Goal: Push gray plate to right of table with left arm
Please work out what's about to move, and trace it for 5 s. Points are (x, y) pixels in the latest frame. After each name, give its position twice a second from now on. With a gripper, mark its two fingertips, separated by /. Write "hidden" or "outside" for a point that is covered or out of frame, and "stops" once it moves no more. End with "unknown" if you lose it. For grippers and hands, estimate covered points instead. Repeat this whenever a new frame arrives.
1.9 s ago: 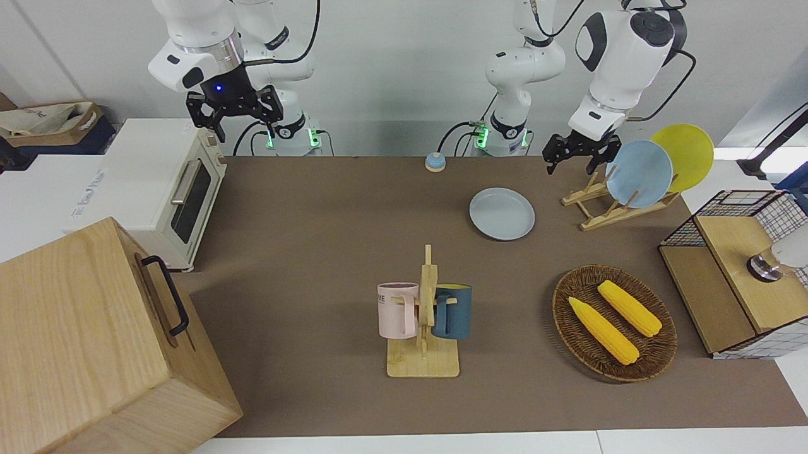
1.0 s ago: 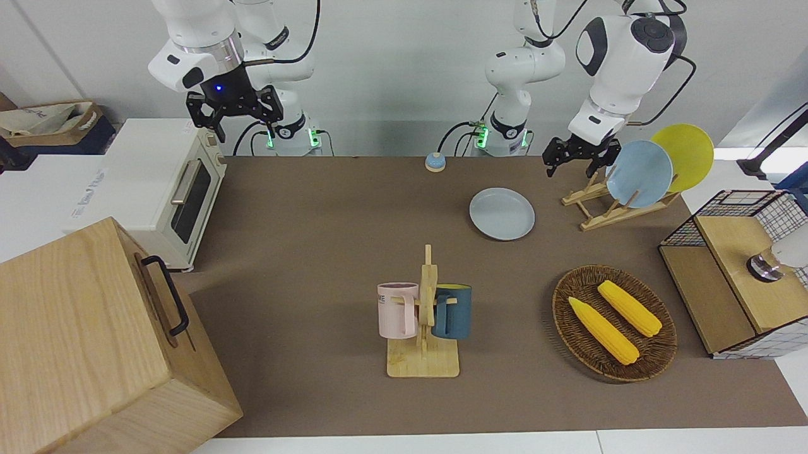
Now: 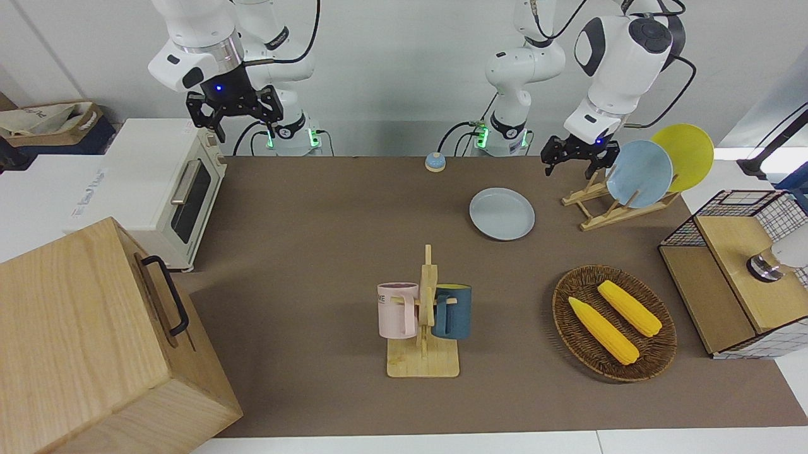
gray plate: (501, 213) (501, 213) (501, 213) (501, 213) (501, 213) (501, 213) (501, 213) (501, 213) (499, 213) (498, 214) (483, 215)
robot's left gripper: (549, 173)/(586, 177) (548, 180)/(584, 183) (539, 195)/(573, 197) (529, 203)/(562, 204) (524, 210)/(555, 210) (522, 212)/(552, 212) (518, 213)/(548, 214) (517, 214)/(546, 215) (522, 218)/(534, 218) (527, 218)/(528, 218) (516, 218)/(517, 218)

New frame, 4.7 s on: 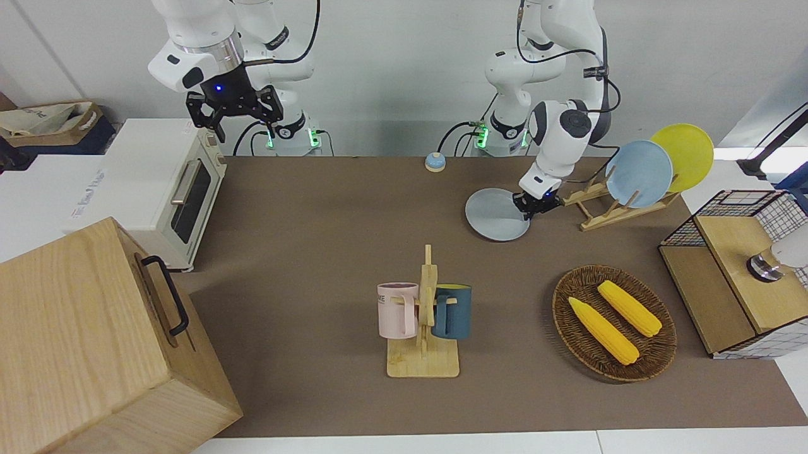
gray plate: (497, 214) (476, 215) (455, 216) (411, 217) (371, 217) (350, 216) (344, 216) (338, 216) stops
robot's left gripper: (526, 218)/(528, 218) (507, 217)/(508, 217) (471, 215)/(472, 215) (439, 213)/(440, 213) (404, 212)/(405, 212) (381, 210)/(382, 210) (368, 211)/(369, 210) (364, 211)/(371, 209) (359, 211)/(387, 203) (385, 210)/(418, 203) (445, 197)/(483, 193)

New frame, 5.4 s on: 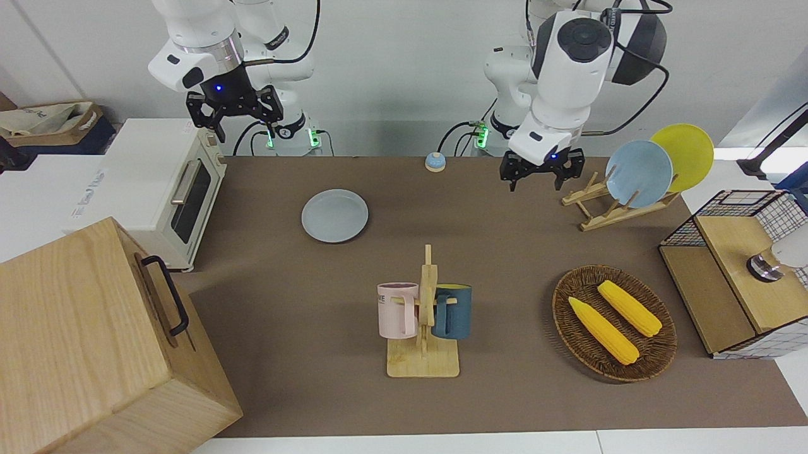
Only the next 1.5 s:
robot's left gripper: (497, 191)/(537, 188) (559, 188)/(602, 190) (583, 201)/(624, 204) (571, 215)/(611, 218)

